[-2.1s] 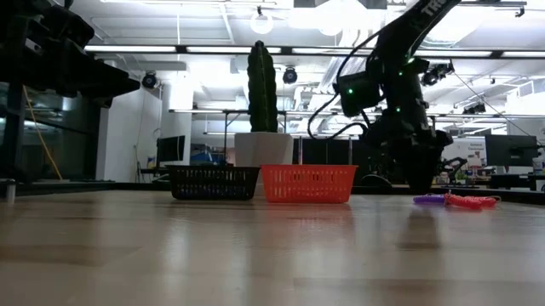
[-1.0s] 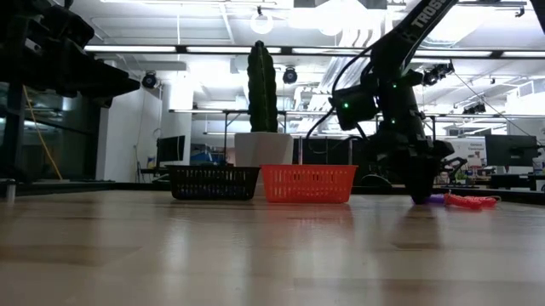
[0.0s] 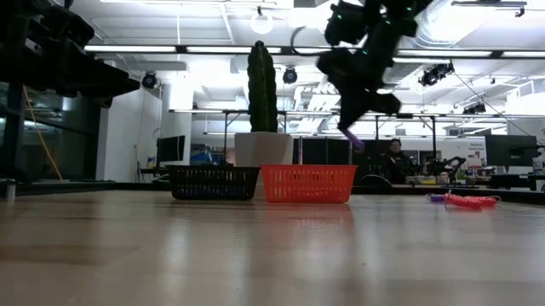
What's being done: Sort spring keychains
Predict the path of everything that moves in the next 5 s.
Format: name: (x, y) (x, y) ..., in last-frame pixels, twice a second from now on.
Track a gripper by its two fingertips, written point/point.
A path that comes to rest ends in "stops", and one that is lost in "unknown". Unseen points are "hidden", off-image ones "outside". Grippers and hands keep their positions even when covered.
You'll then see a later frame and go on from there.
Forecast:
purple spring keychain: (353, 139) (270, 131) (234, 156) (232, 167) hidden hidden hidden hidden hidden hidden hidden
robot's right gripper: (337, 129)/(338, 129) (258, 117)/(258, 118) (226, 145)/(226, 145) (230, 156)/(233, 157) (235, 151)/(246, 155) (305, 138)/(315, 139) (396, 155)/(408, 156) (433, 185)/(446, 183) (434, 194)/(448, 193) (434, 208)/(448, 208) (437, 209)/(445, 209)

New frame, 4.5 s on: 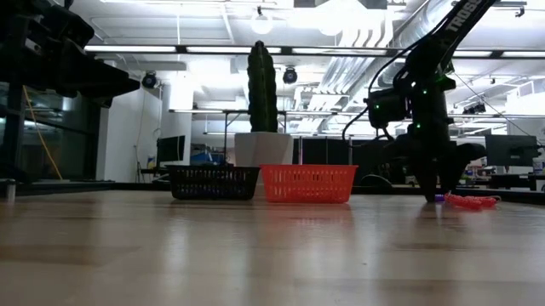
purple spring keychain: (440, 198) (439, 198) (438, 198) (420, 188) (376, 163) (340, 132) (294, 131) (243, 151) (238, 159) hidden hidden
robot's right gripper: (434, 208)/(448, 208) (437, 209)/(445, 209) (440, 208)/(442, 208) (420, 194)/(421, 194) (363, 155)/(364, 156) (327, 107)/(328, 108) (278, 117)/(279, 118) (229, 142)/(231, 143) (228, 152)/(230, 152) (226, 163)/(232, 166) (223, 146)/(233, 152)

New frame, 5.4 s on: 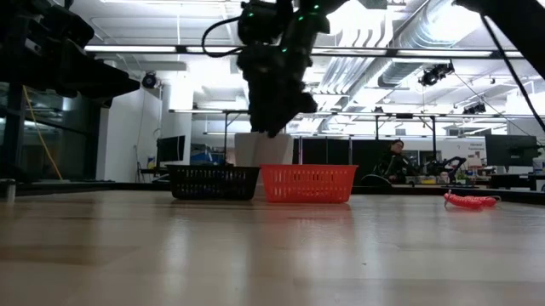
red spring keychain: (462, 201) (462, 201) (462, 201) (462, 201) (461, 201) (461, 202) (457, 201) (436, 193) (408, 171) (373, 170) (337, 168)
robot's right gripper: (263, 130)/(271, 134) (354, 144)/(362, 149) (438, 181)/(449, 184) (439, 190)/(453, 191) (438, 206)/(453, 207) (436, 209)/(450, 209) (440, 208)/(444, 208) (418, 194)/(421, 195) (393, 163)/(395, 163) (335, 116)/(336, 117) (296, 138)/(298, 139)

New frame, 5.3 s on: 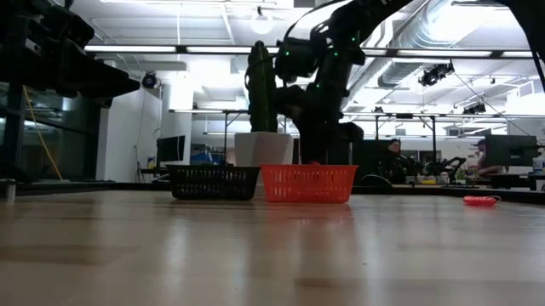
red spring keychain: (480, 201) (480, 201) (480, 201) (480, 201) (480, 201) (480, 201) (480, 201) (480, 201) (480, 201) (480, 201) (454, 185)
robot's right gripper: (305, 165)/(307, 166) (308, 176)/(310, 176) (304, 175)/(311, 177) (300, 158)/(310, 162) (342, 133)/(354, 136) (407, 125)/(419, 122) (453, 159)/(472, 158) (461, 193)/(484, 193) (450, 205)/(473, 207) (461, 209)/(478, 210) (470, 210)/(476, 210)

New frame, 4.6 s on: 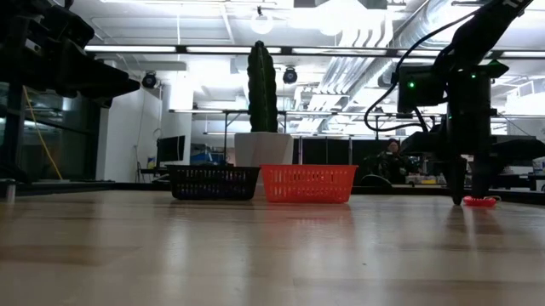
red spring keychain: (480, 201) (447, 181) (415, 161) (379, 139) (337, 136) (313, 162) hidden hidden hidden hidden hidden
robot's right gripper: (464, 210)/(478, 210) (470, 210)/(474, 210) (436, 189)/(438, 189) (368, 131)/(369, 132) (322, 127)/(323, 127) (302, 163)/(304, 164) (285, 158)/(291, 160) (290, 144)/(303, 149) (377, 107)/(388, 109) (446, 91)/(455, 95) outside

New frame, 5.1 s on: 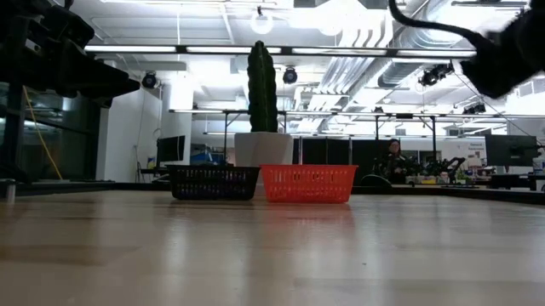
red spring keychain: hidden hidden hidden hidden (437, 170) (344, 130) (299, 139) hidden hidden hidden hidden
robot's right gripper: outside outside outside outside (400, 164)/(401, 164) (327, 114)/(328, 114) (286, 134)/(287, 134) (285, 165)/(286, 166) (281, 166)/(289, 167) (299, 146)/(313, 147) (358, 109)/(370, 108)

